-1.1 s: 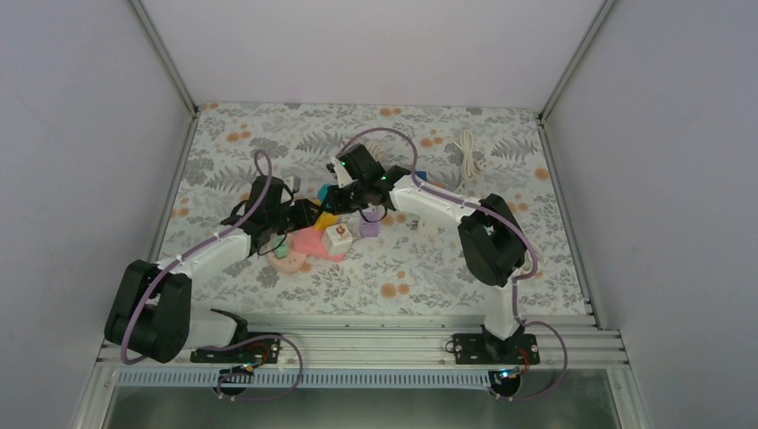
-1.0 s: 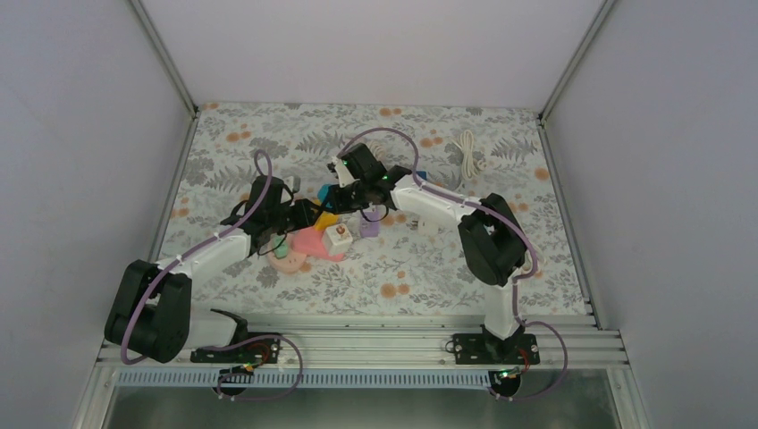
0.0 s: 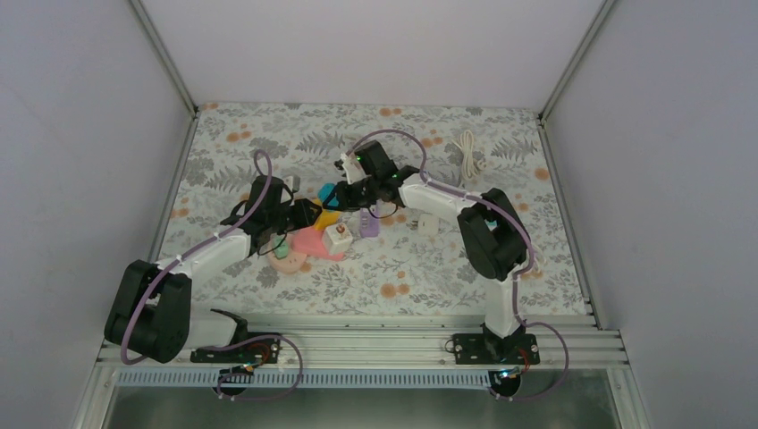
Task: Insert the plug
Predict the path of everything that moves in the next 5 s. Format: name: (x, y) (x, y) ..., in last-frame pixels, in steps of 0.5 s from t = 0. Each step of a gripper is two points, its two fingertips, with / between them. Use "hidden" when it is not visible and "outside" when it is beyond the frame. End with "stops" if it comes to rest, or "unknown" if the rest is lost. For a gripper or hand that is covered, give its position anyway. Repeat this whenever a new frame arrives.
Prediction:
blue plug adapter: (328, 194) (331, 195) (333, 195) (336, 195) (339, 193) (342, 190) (344, 195) (345, 203) (346, 201) (349, 190) (346, 188)
robot's left gripper: (313, 212)/(321, 210) (313, 212)/(320, 209) (312, 211)/(320, 209) (312, 211)/(320, 209) (311, 211)/(320, 209) (304, 191)/(323, 189) (328, 187)/(333, 190) (335, 197)/(336, 199) (336, 199)/(336, 200) (311, 183)/(329, 181) (300, 203)/(321, 196)
robot's right gripper: (325, 206)/(327, 206) (325, 206)/(328, 206) (325, 205)/(328, 205) (329, 202)/(337, 203) (334, 201)/(336, 201) (331, 193)/(333, 192) (334, 207)/(335, 206) (333, 215)/(333, 213) (333, 213)/(333, 212) (339, 196)/(341, 196) (339, 188)/(342, 188)

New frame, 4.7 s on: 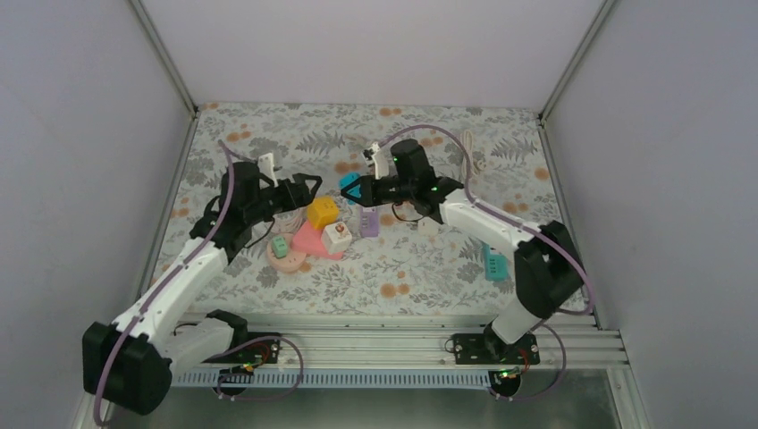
blue plug adapter: (351, 186) (343, 189) (336, 192) (334, 193) (338, 191) (336, 193) hidden hidden hidden hidden hidden
robot's left gripper: (298, 185)/(320, 179) (304, 209)/(322, 203) (310, 208)/(321, 205) stops
robot's right gripper: (342, 193)/(345, 192) (334, 181)/(337, 181) (328, 194)/(331, 194) (327, 201)/(330, 201) (333, 197)/(336, 197) (328, 197)/(331, 196) (327, 200)/(331, 200) stops

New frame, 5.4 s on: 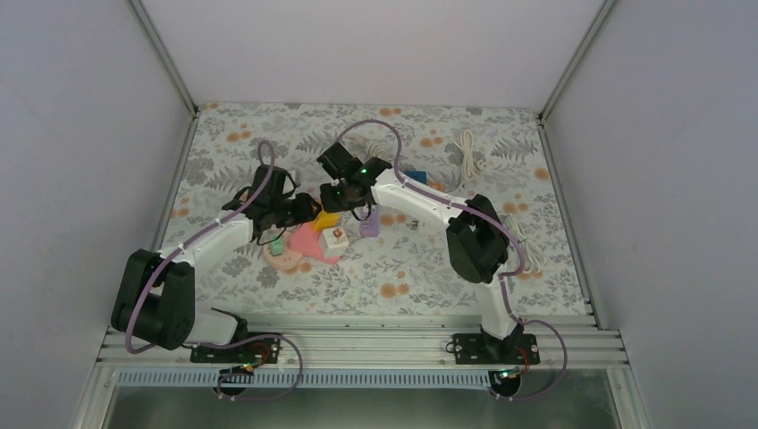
blue plug adapter: hidden (346, 185) (346, 186) (349, 189) (351, 192) (351, 195) (352, 197) (345, 193) (339, 189) (335, 195) (334, 200)
robot's left gripper: (311, 211)/(321, 208) (302, 202)/(319, 197) (320, 176)/(331, 172) (332, 182)/(335, 181) (341, 189)/(342, 189) (344, 191)/(345, 191) (344, 193)/(345, 194) (299, 174)/(319, 168) (305, 209)/(324, 203) (305, 215)/(319, 210) (305, 217)/(319, 213)

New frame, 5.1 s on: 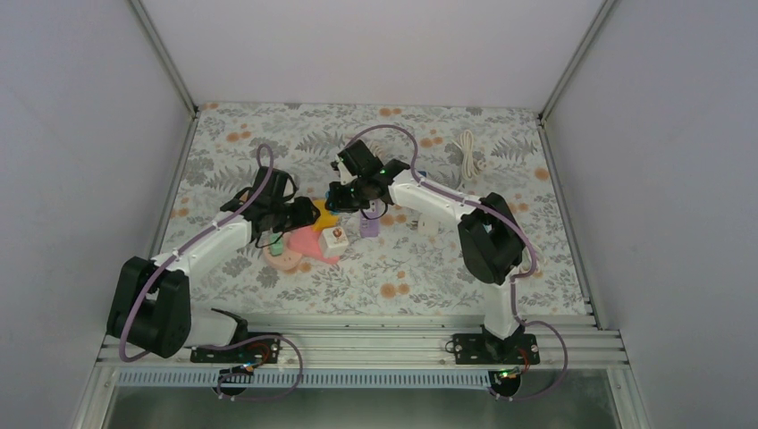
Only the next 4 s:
robot's left gripper: (305, 217)/(319, 213) (305, 217)/(319, 213) (306, 217)/(319, 213) (306, 217)/(319, 213) (308, 217)/(319, 213) (308, 216)/(319, 213) (307, 215)/(319, 212) (307, 213)/(316, 210) (297, 204)/(313, 199)

